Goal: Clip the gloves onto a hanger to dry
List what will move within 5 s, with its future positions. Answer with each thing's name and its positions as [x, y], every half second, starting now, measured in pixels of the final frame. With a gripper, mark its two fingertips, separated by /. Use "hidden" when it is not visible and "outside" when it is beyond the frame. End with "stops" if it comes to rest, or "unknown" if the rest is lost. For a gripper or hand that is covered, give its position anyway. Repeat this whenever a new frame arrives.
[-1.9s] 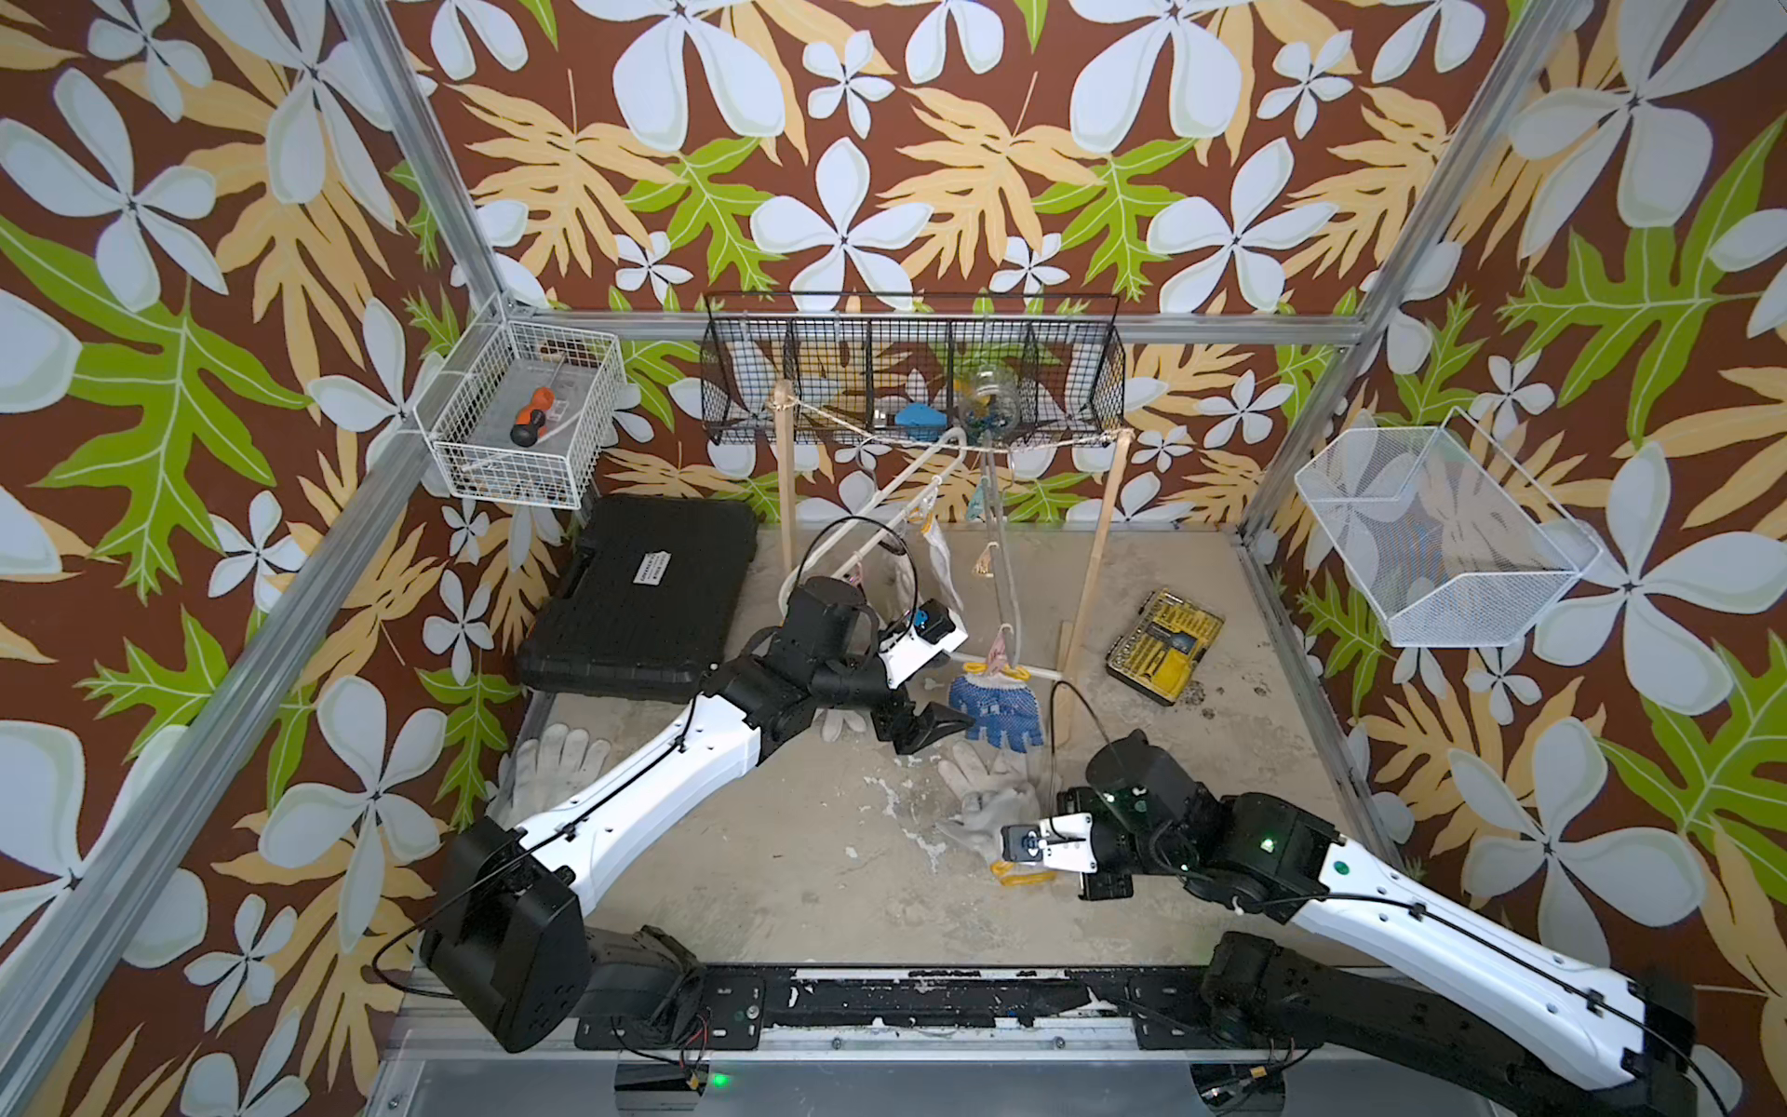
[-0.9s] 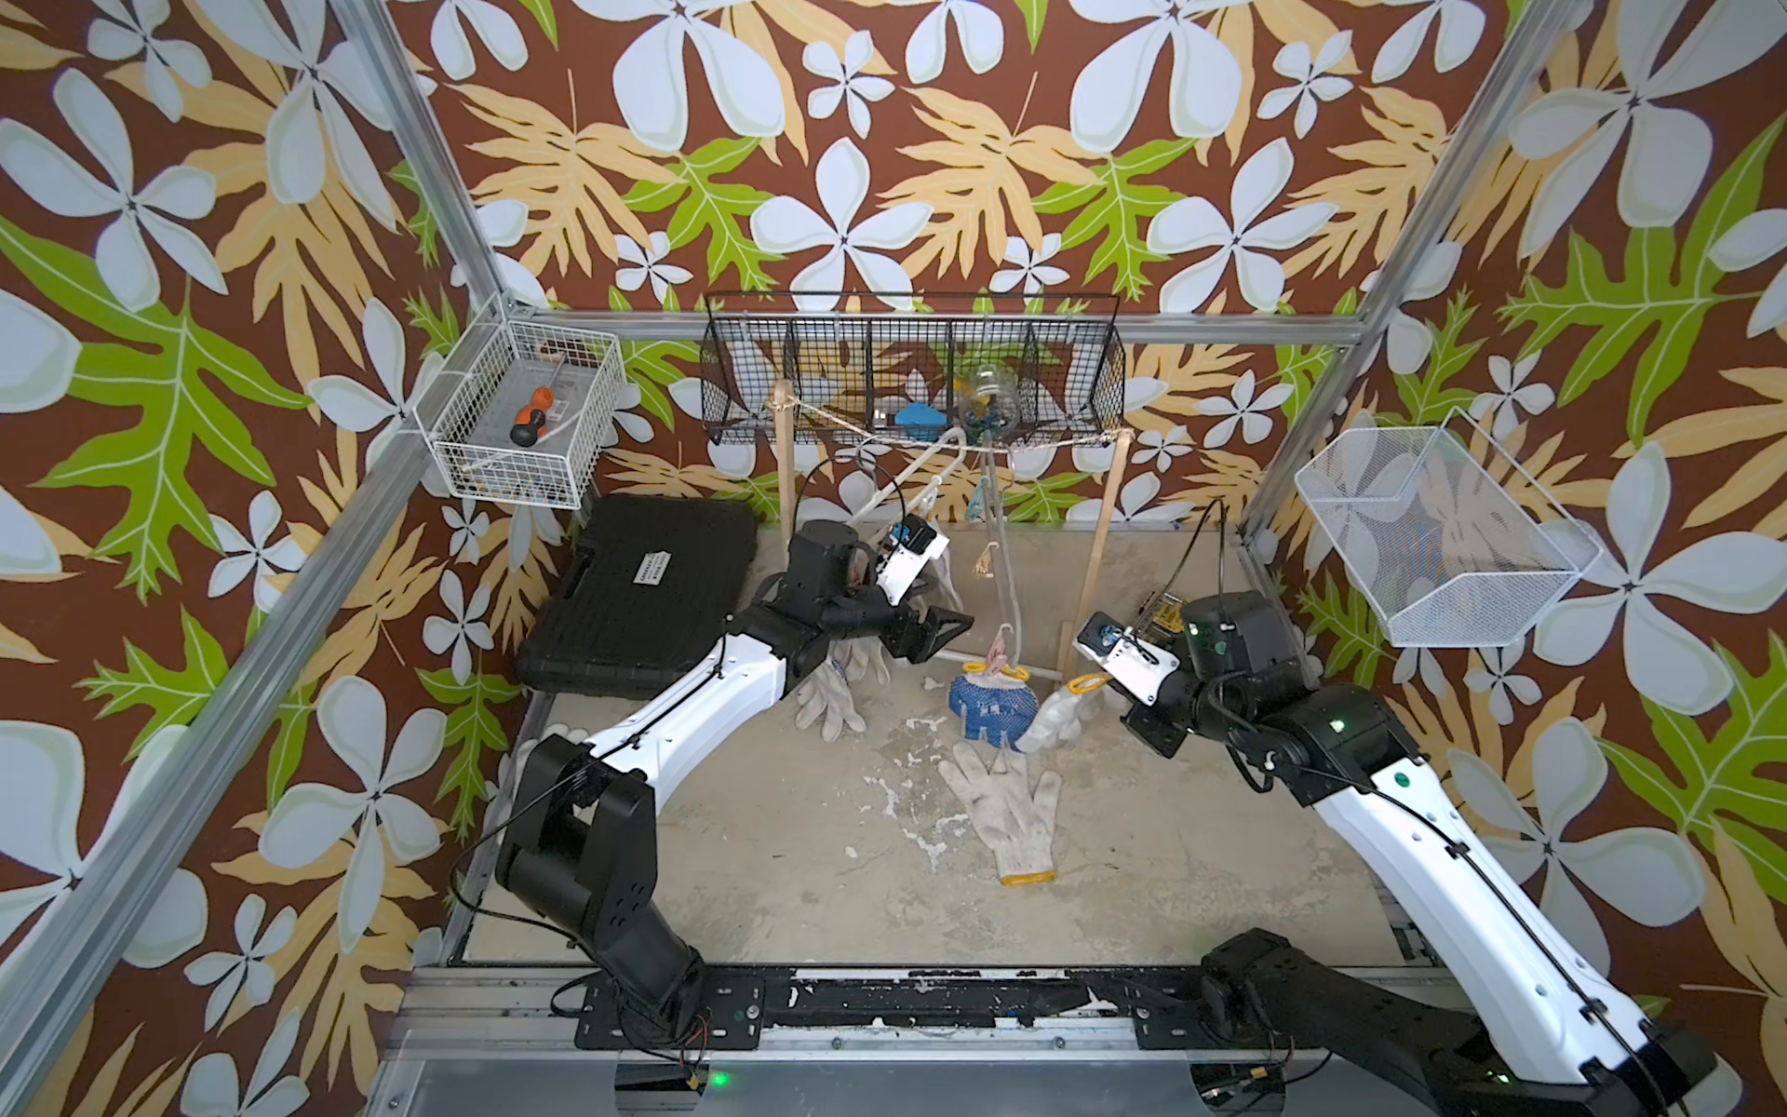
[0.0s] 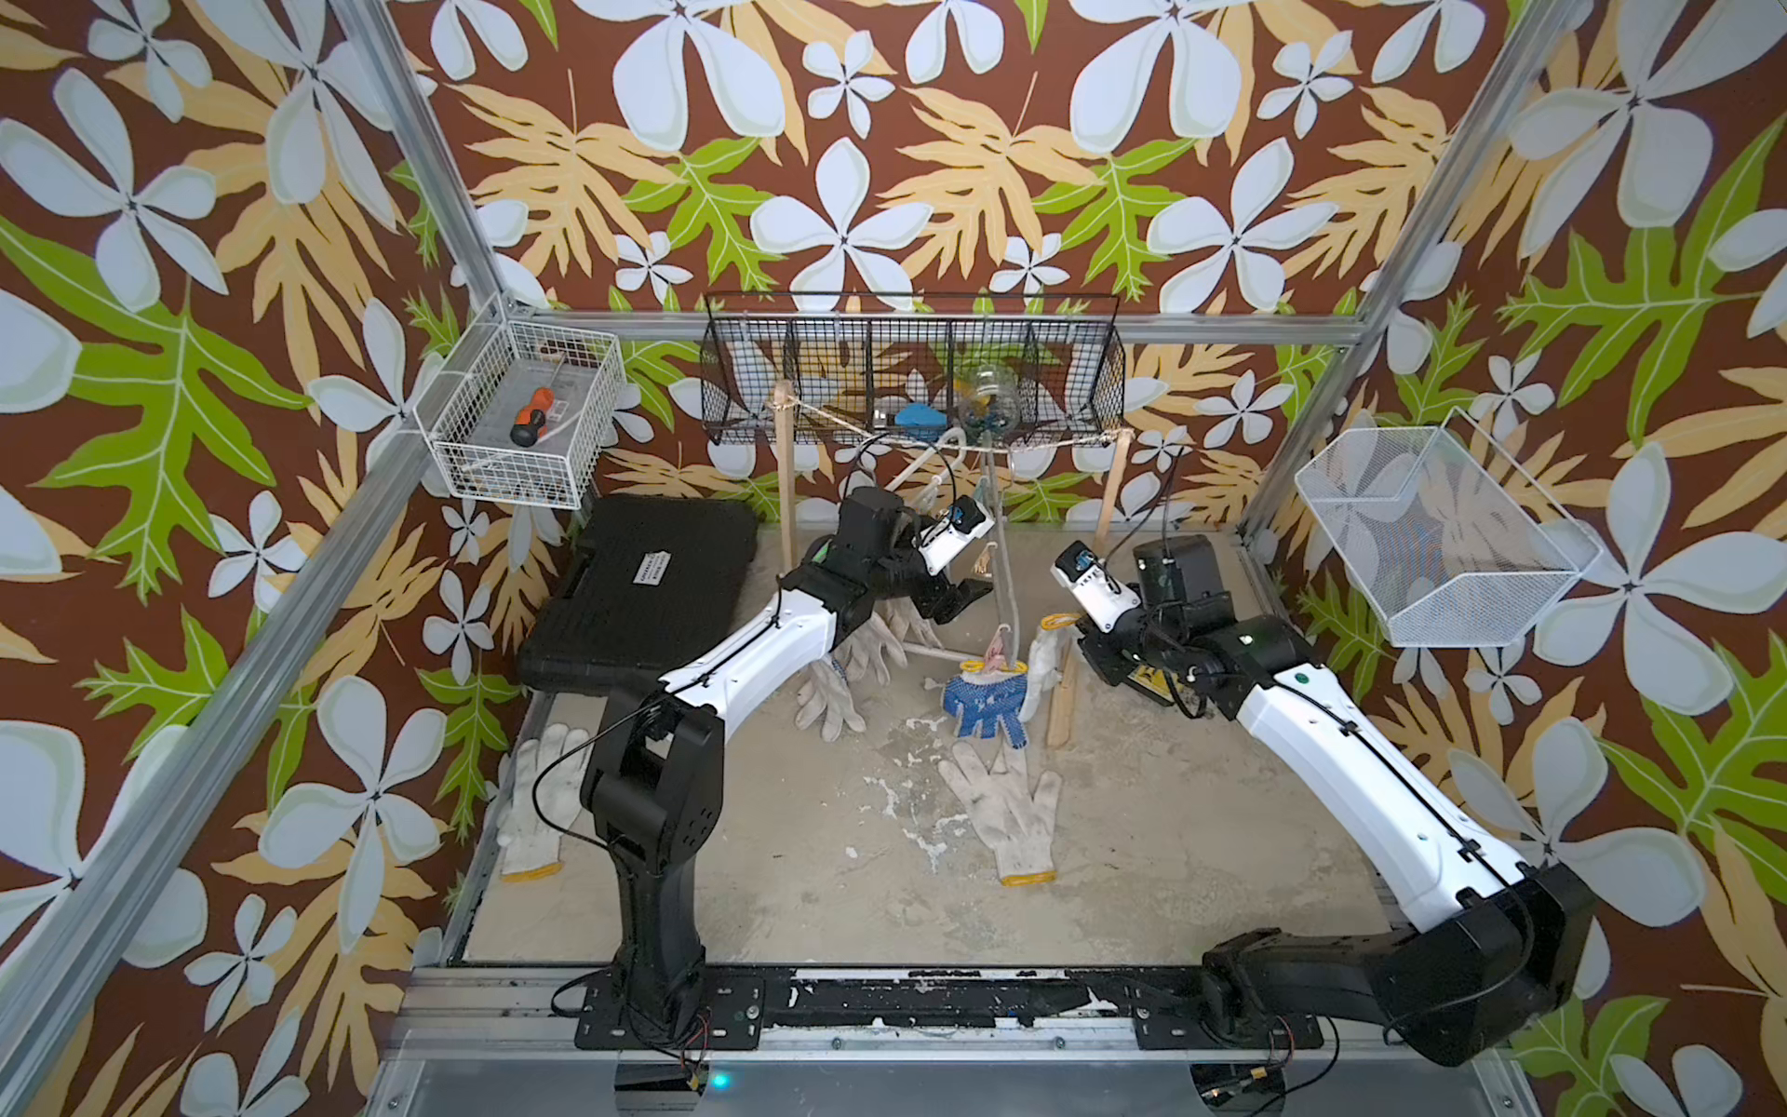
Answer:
white glove with yellow cuff: [1044, 665] [1044, 659] [1044, 659] [1044, 659] [1043, 657] [1041, 654] [1039, 651] [1001, 643] [980, 639] stops
robot's left gripper: [964, 542]/[992, 587] [977, 544]/[995, 591] [987, 564]/[1003, 610] [986, 548]/[1002, 594] [994, 550]/[1005, 585] [998, 560]/[1003, 577] stops
robot's right gripper: [1080, 626]/[1082, 624] [1081, 617]/[1082, 616] [1079, 626]/[1081, 625] [1083, 627]/[1084, 625] [1079, 626]/[1081, 624] [1074, 629]/[1076, 627] [1070, 622]/[1072, 621] [1035, 618]/[1036, 617] [1010, 616]/[1011, 615] stops

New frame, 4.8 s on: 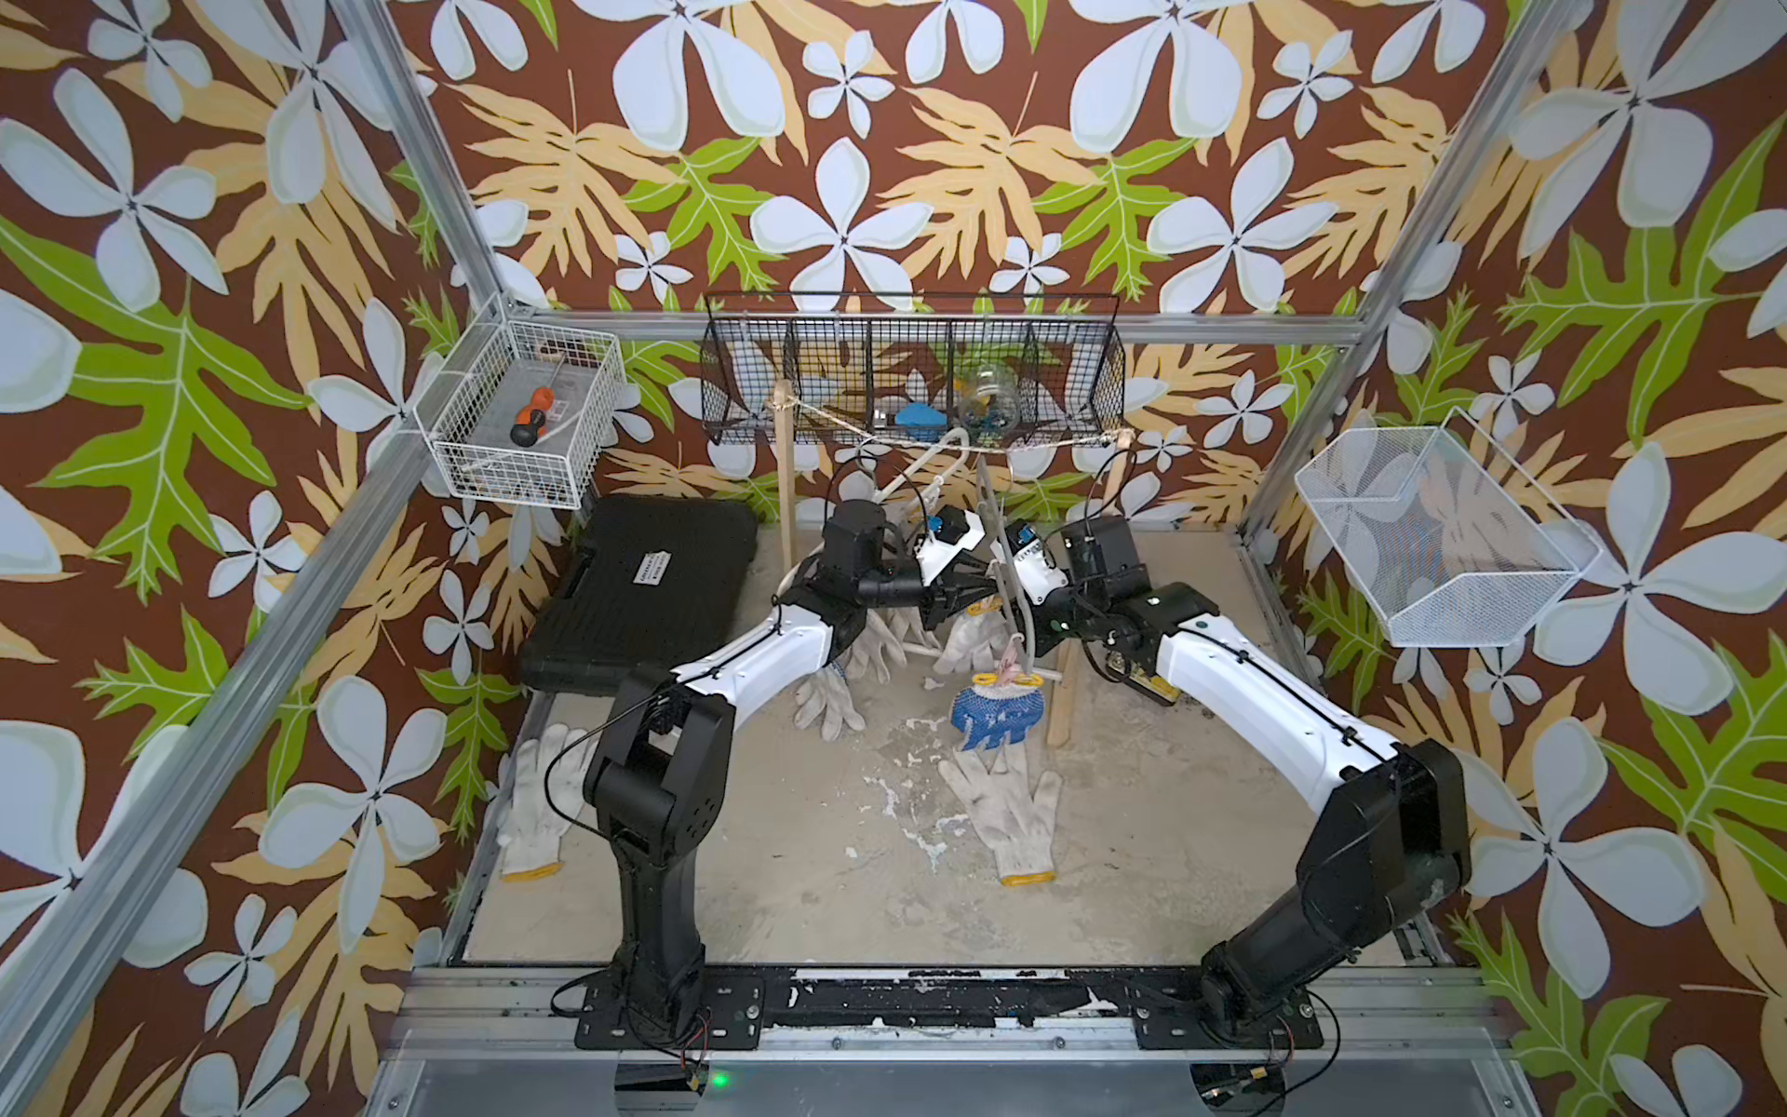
blue dotted glove: [997, 712] [992, 714] [988, 715] [986, 713] [982, 706] [961, 705] [944, 712] [960, 710] stops
robot's left gripper: [999, 572]/[1003, 585] [999, 572]/[1003, 584] [994, 571]/[998, 583] [995, 576]/[998, 588] [987, 565]/[996, 598] [974, 560]/[987, 600] [954, 566]/[974, 616] [926, 591]/[952, 641] [898, 668]/[924, 720] [929, 767]/[948, 820] [930, 774]/[948, 825]
robot's right gripper: [1004, 612]/[1005, 611] [999, 609]/[1001, 608] [991, 620]/[992, 619] [991, 622]/[992, 621] [991, 621]/[993, 620] [999, 636]/[1017, 617] [1057, 722]/[1074, 692] [1063, 866]/[1057, 822] [1064, 896]/[1051, 854] [1052, 892]/[1041, 855] [1044, 874]/[1043, 870]

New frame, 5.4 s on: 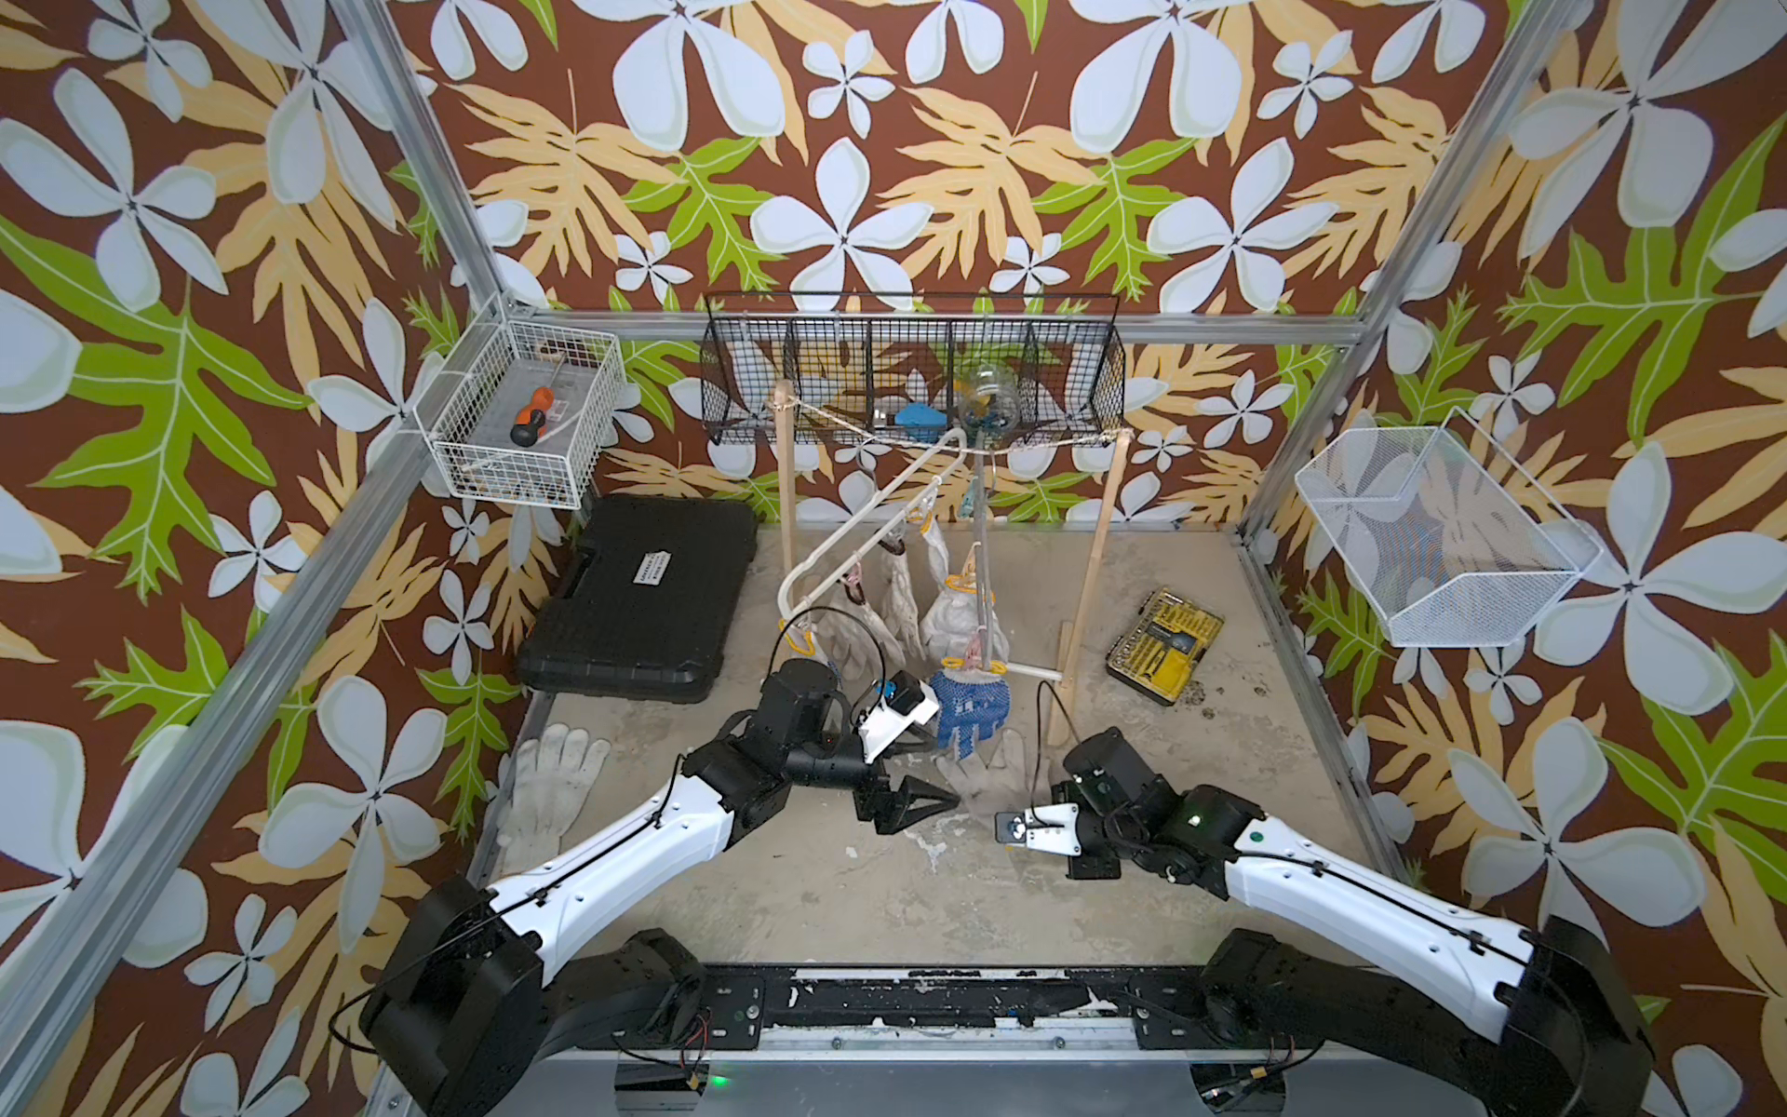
white glove with yellow cuff: [961, 620] [961, 620] [960, 620] [959, 620] [958, 620] [958, 620] [964, 620] [985, 624] [1006, 628] [1000, 625] [978, 614]
white glove with yellow cuff: [1014, 796] [1041, 712] [1035, 682] [1028, 653] [1022, 623] [1023, 615] [1026, 618] [1034, 620] [1039, 622] [1036, 616] [1026, 602]
off-white work glove: [821, 687] [821, 687] [817, 680] [813, 674] [810, 667] [814, 656] [822, 645] [823, 657] [809, 673] stops
robot's left gripper: [936, 745]/[956, 799] [918, 641]/[945, 686] [930, 581]/[960, 614] [934, 528]/[967, 553] [943, 517]/[973, 546] [954, 518]/[977, 552] [960, 513]/[982, 546] [969, 528]/[991, 562] [975, 540]/[995, 572] [968, 546]/[989, 580] [946, 541]/[970, 575]
robot's right gripper: [1043, 830]/[1042, 828] [1072, 689]/[1072, 687] [1073, 627]/[1074, 626] [1061, 603]/[1062, 602] [1051, 587]/[1053, 586] [1061, 584]/[1062, 584] [1065, 587]/[1066, 586] [1075, 587]/[1077, 586] [1077, 589]/[1078, 588] [1074, 576]/[1075, 575] [1054, 564]/[1056, 563]

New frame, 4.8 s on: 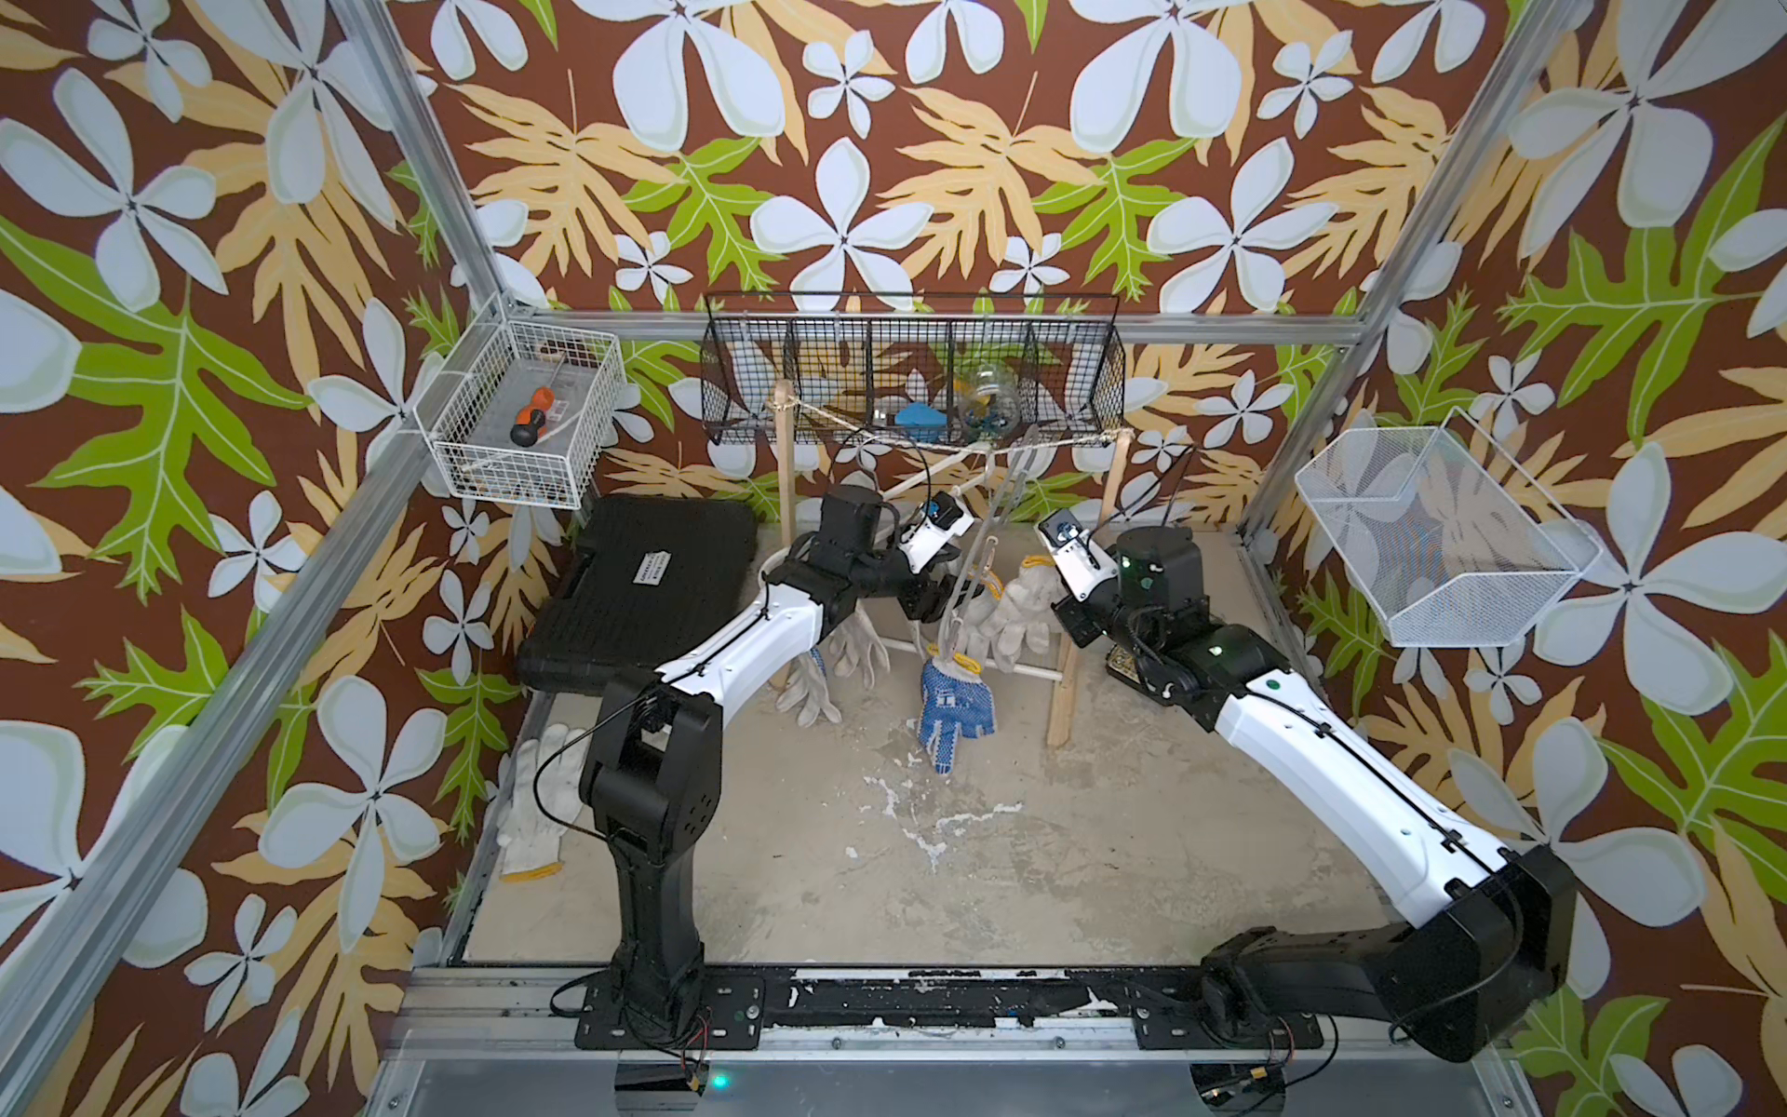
white glove with yellow cuff: [980, 617] [976, 611] [973, 606] [970, 602] [966, 598] [968, 589] [981, 580] [977, 584] [963, 586] [943, 569] [942, 569]
white glove with yellow cuff: [1028, 606] [1024, 598] [1018, 593] [1010, 590] [1003, 587] [1002, 582] [1015, 575] [1005, 570] [988, 568] [978, 555] [987, 552]
blue dotted glove: [955, 709] [951, 704] [949, 700] [948, 698] [947, 695] [928, 668] [930, 665] [947, 682] [932, 680] [902, 669] [901, 645]
grey clip hanger: [977, 553] [972, 549] [968, 546] [966, 544] [964, 542] [959, 529] [966, 527] [973, 538] [961, 537] [947, 529] [947, 520]
off-white work glove: [810, 673] [810, 658] [807, 652] [803, 656] [799, 659] [803, 638] [804, 635] [806, 641] [807, 641] [810, 633] [792, 626]
off-white work glove: [857, 634] [855, 617] [855, 607] [856, 604] [857, 601] [853, 592] [858, 591] [862, 596] [859, 592] [855, 583] [837, 576]
robot's left gripper: [959, 554]/[981, 589] [938, 534]/[963, 569] [939, 500]/[967, 532] [959, 502]/[986, 536] [945, 521]/[973, 555] [937, 512]/[964, 545] [935, 533]/[961, 565] [944, 549]/[969, 582] [945, 536]/[970, 569] [948, 504]/[972, 536] [940, 502]/[960, 536]
robot's right gripper: [1061, 568]/[1062, 567] [1057, 559]/[1059, 558] [1069, 550]/[1070, 549] [1065, 532]/[1066, 531] [1027, 523]/[1029, 522] [1033, 510]/[1034, 509] [1047, 505]/[1048, 505] [1025, 502]/[1026, 502] [998, 510]/[1000, 510] [1006, 498]/[1008, 497] [1022, 493]/[1023, 493]

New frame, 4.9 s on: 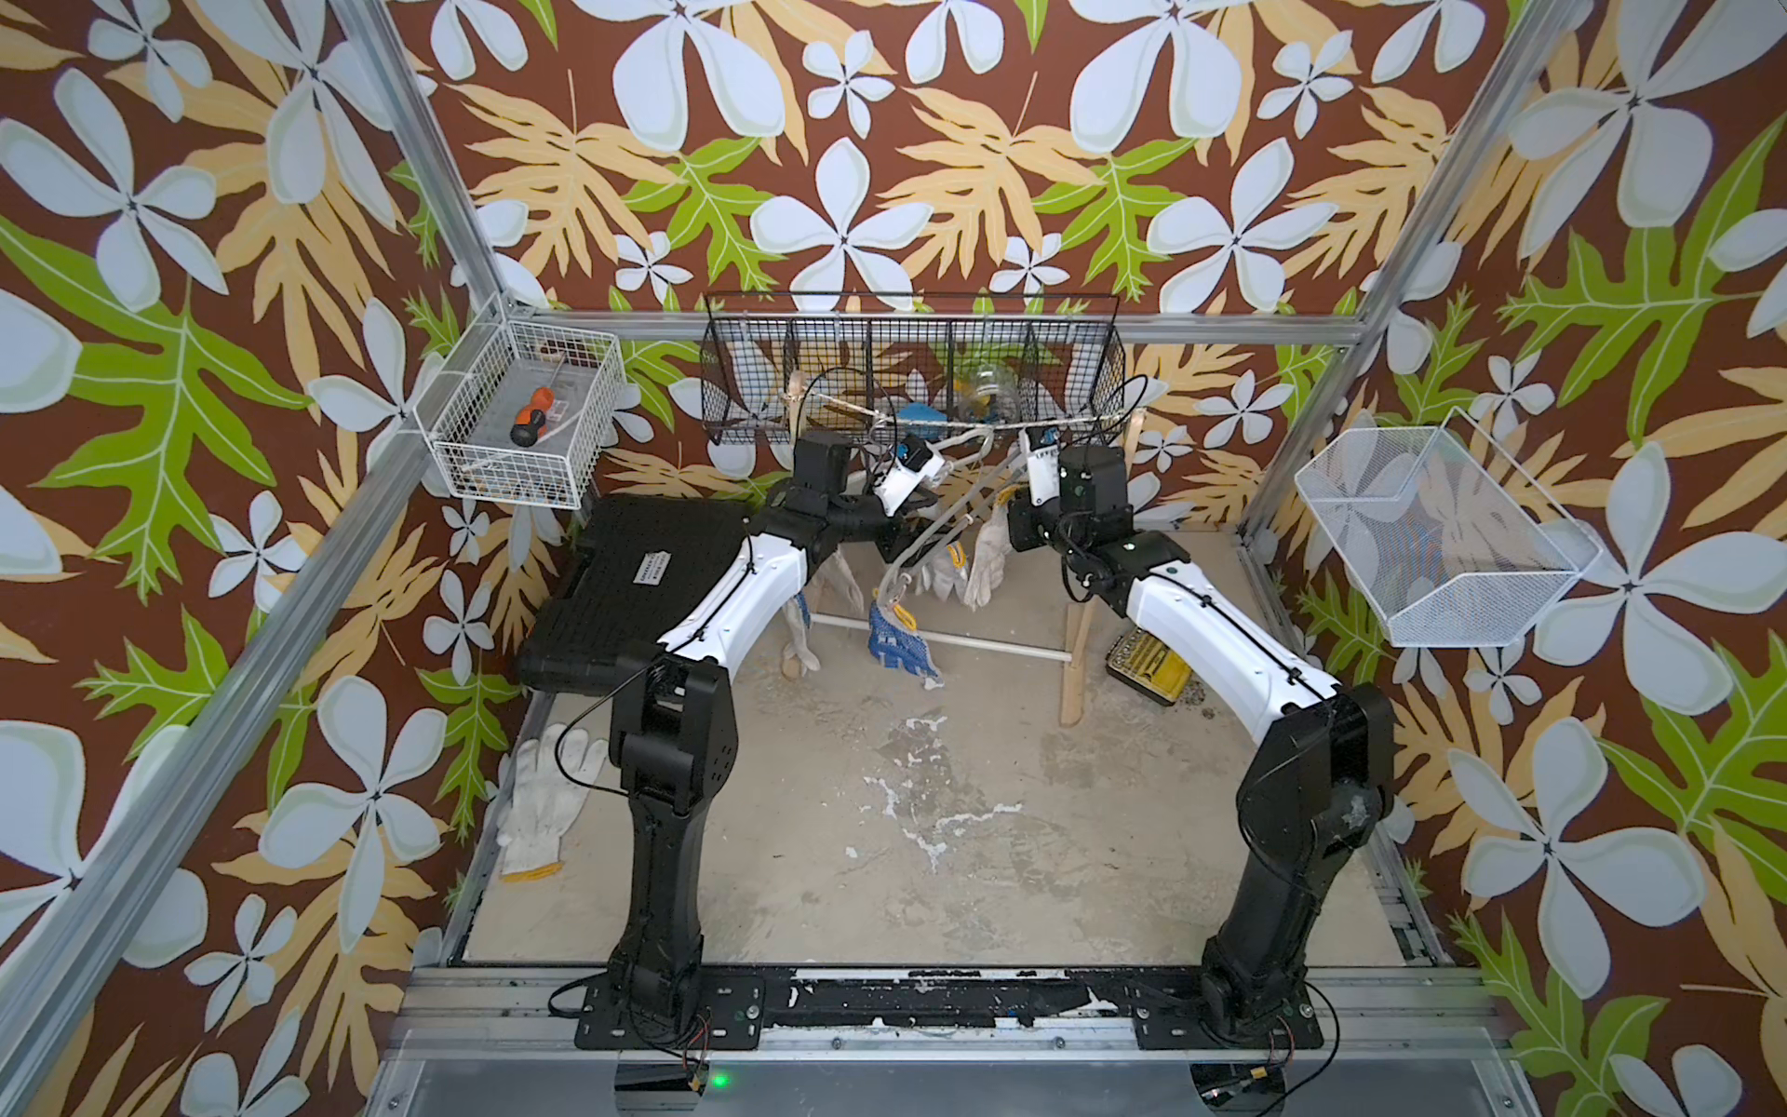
white glove with yellow cuff: [941, 567] [950, 585] [945, 583] [946, 585] [971, 599] [979, 604] [971, 601] [964, 598] [952, 598] [940, 600] [937, 600]
white glove with yellow cuff: [986, 553] [997, 544] [993, 540] [989, 541] [990, 562] [988, 571] [983, 568] [978, 564] [971, 577] [960, 570] [956, 575]
blue dotted glove: [899, 642] [913, 666] [905, 657] [915, 658] [963, 681] [980, 687] [971, 678] [962, 669] [944, 672] [934, 669] [925, 671]
grey clip hanger: [947, 519] [951, 522] [945, 518] [946, 519] [973, 534] [984, 539] [981, 535] [978, 531] [968, 531] [959, 531] [951, 531]
robot's right gripper: [1020, 493]/[1021, 493] [1028, 489]/[1030, 489] [1025, 484]/[1026, 483] [1017, 483]/[1018, 483] [998, 492]/[999, 491] [985, 500]/[986, 499] [989, 495]/[990, 495] [1012, 494]/[1013, 494] [991, 492]/[992, 492] [980, 489]/[981, 488] [975, 499]/[976, 499]

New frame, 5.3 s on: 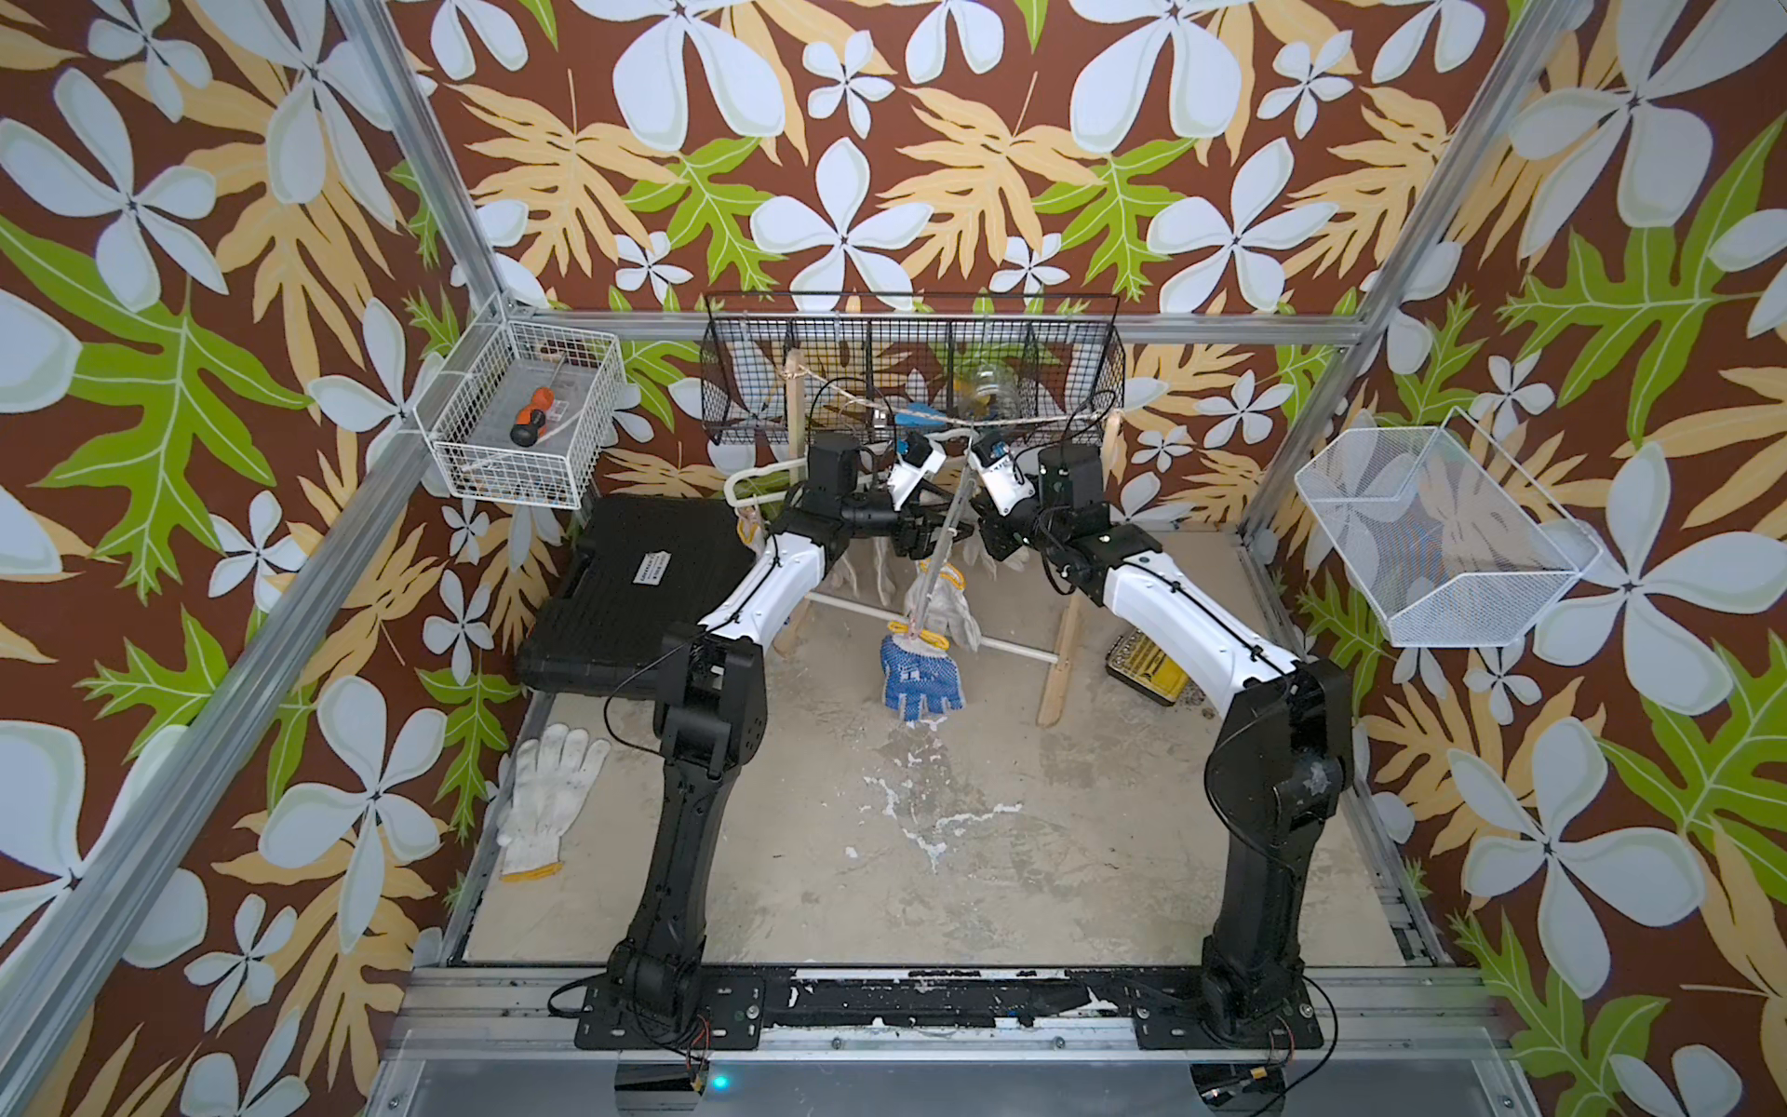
blue dotted glove: [919, 673] [906, 660] [900, 661] [932, 672] [954, 678] [958, 677] [959, 676] [951, 678] [918, 670] stops

